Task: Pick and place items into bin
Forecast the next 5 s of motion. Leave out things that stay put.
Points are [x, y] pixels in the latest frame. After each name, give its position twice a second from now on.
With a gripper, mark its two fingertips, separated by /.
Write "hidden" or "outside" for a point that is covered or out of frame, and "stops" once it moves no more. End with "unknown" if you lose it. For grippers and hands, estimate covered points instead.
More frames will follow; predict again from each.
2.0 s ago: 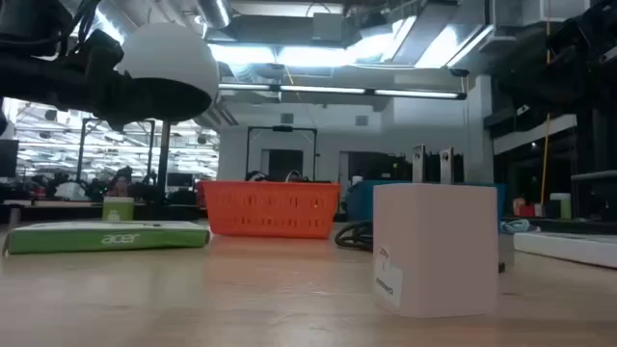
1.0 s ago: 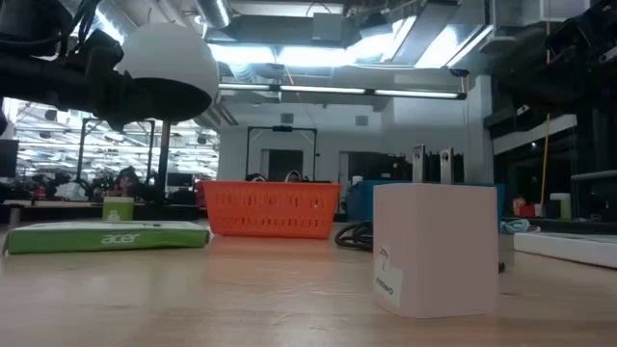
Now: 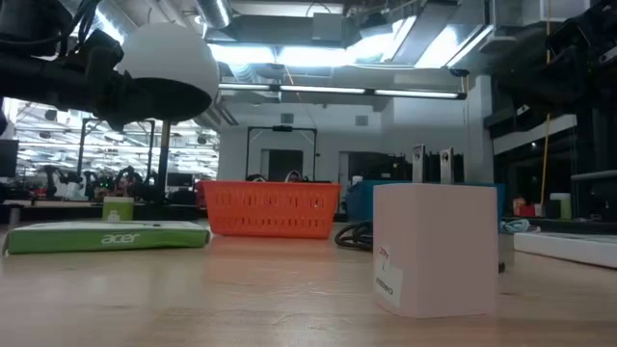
robot's left gripper: [176, 110]/[176, 110] [176, 110]/[176, 110] [176, 110]/[176, 110] [176, 110]/[176, 110] [176, 110]/[176, 110] [176, 108]/[176, 108] [175, 73]/[175, 72] [194, 91]/[194, 91] [225, 104]/[225, 104] stops
robot's right gripper: [500, 87]/[500, 87] [500, 87]/[500, 87] [500, 87]/[500, 87] [500, 87]/[500, 87] [500, 87]/[500, 87] [500, 74]/[500, 74] [486, 85]/[486, 85] [464, 75]/[464, 75] [466, 92]/[466, 92] [508, 138]/[508, 138] [504, 149]/[504, 149]

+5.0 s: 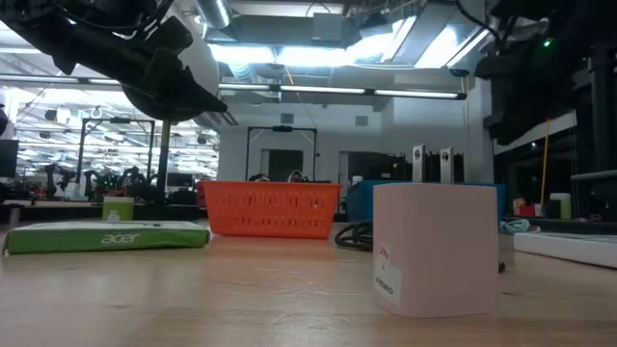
coiled white cable: [517, 227] [517, 227] [517, 227] [517, 227] [517, 227] [517, 227] [517, 227] [520, 227] [523, 227] [528, 225] [495, 177]
robot's right gripper: [504, 149]/[504, 149] [510, 180]/[510, 180] [496, 183]/[509, 183] [496, 185]/[514, 184] [488, 189]/[505, 189] [494, 205]/[512, 206] [504, 227]/[522, 228] [519, 240]/[539, 240] [520, 240]/[528, 240] [520, 237]/[523, 237] [485, 183]/[486, 183]

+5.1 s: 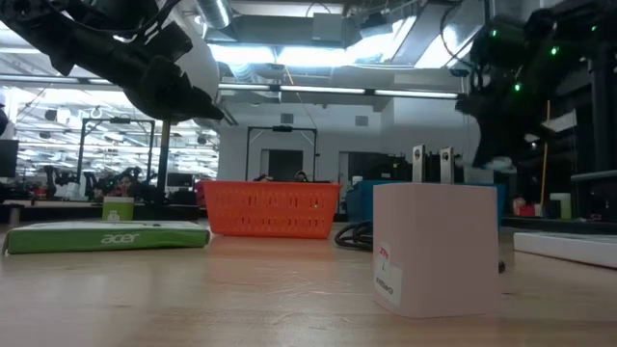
coiled white cable: [487, 165] [457, 121] [439, 98] [441, 95] [433, 90] [391, 84] [344, 82] [316, 79] [300, 79] [291, 78] [289, 81]
robot's left gripper: [223, 116]/[223, 116] [223, 117]/[223, 117] [223, 117]/[223, 117] [231, 96]/[231, 96] [260, 90]/[260, 90] [279, 84]/[279, 84] [282, 73]/[281, 66] [289, 63]/[289, 53] [289, 62]/[289, 54] [289, 58]/[289, 57] [289, 61]/[289, 61]
robot's right gripper: [478, 168]/[479, 168] [449, 125]/[449, 125] [432, 101]/[432, 102] [435, 91]/[435, 92] [425, 88]/[424, 89] [380, 80]/[380, 81] [334, 82]/[334, 83] [298, 75]/[298, 75] [282, 77]/[282, 77] [282, 78]/[282, 79] [290, 72]/[290, 78]

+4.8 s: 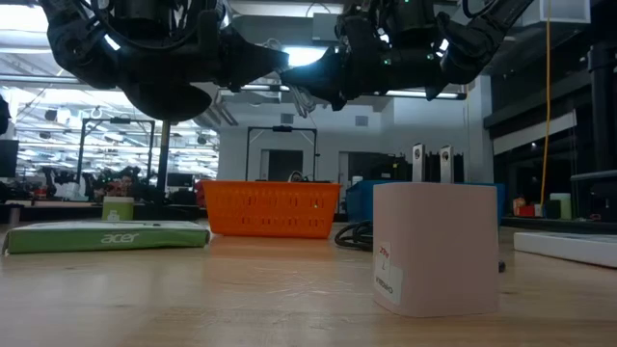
coiled white cable: [291, 78] [286, 85] [257, 109] [266, 128] [280, 149] [283, 181] [280, 196] [280, 202] hidden hidden hidden
robot's left gripper: [289, 59]/[289, 58] [287, 69]/[287, 69] [262, 88]/[262, 87] [278, 114]/[278, 114] [295, 134]/[295, 134] [288, 170]/[288, 170] [285, 177]/[285, 179] [288, 170]/[288, 174] [297, 131]/[297, 134] [259, 111]/[258, 110] [195, 96]/[195, 96]
robot's right gripper: [284, 80]/[284, 82] [315, 69]/[314, 77] [343, 87]/[344, 93] [363, 90]/[363, 90] [362, 88]/[362, 88] [362, 88]/[362, 88] [362, 88]/[362, 88] [362, 88]/[362, 88] [363, 90]/[363, 90] [366, 107]/[366, 108] [365, 106]/[365, 106]

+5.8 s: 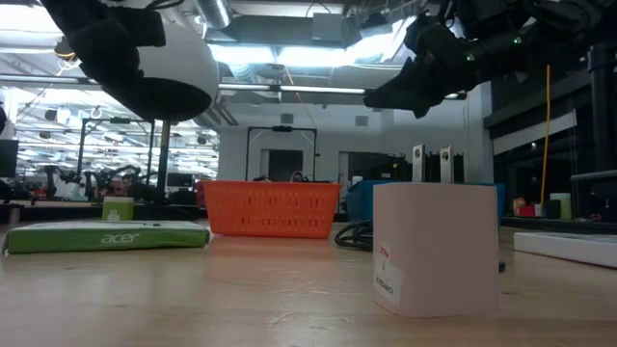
small green container: [118, 214] [118, 214] [118, 214] [118, 214] [118, 214] [112, 214] [95, 210] [129, 158] [166, 121] [202, 90] [234, 94]
robot's left gripper: [151, 121]/[150, 118] [145, 150]/[144, 149] [137, 162]/[137, 166] [125, 181]/[122, 184] [120, 196]/[116, 203] [113, 210]/[108, 216] [92, 207]/[84, 211] [130, 164]/[122, 163] [186, 97]/[175, 89] [219, 96]/[207, 90] [246, 85]/[236, 78]
robot's right gripper: [365, 104]/[365, 104] [364, 103]/[364, 103] [364, 100]/[364, 101] [357, 110]/[357, 110] [356, 110]/[356, 110] [356, 110]/[356, 110] [356, 110]/[357, 110] [357, 110]/[357, 111] [361, 95]/[361, 95] [365, 88]/[364, 89] [364, 88]/[364, 89]

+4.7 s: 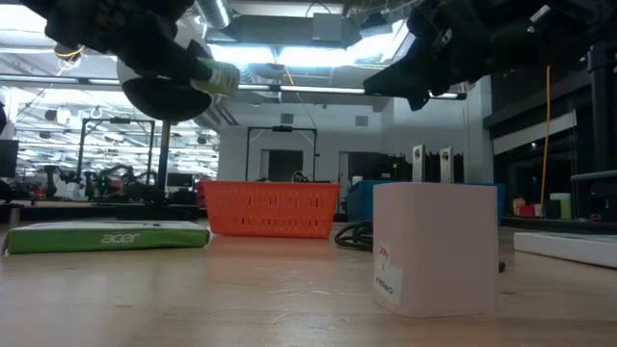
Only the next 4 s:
small green container: [216, 77] [246, 106] [276, 135] [295, 159] [297, 175] hidden hidden hidden hidden
robot's left gripper: [226, 83]/[212, 76] [266, 105]/[258, 100] [291, 137]/[286, 134] [301, 173]/[297, 173] [302, 181]/[298, 181] [302, 181]/[299, 183] [314, 143]/[309, 140] [277, 109]/[270, 106] [220, 100]/[216, 97]

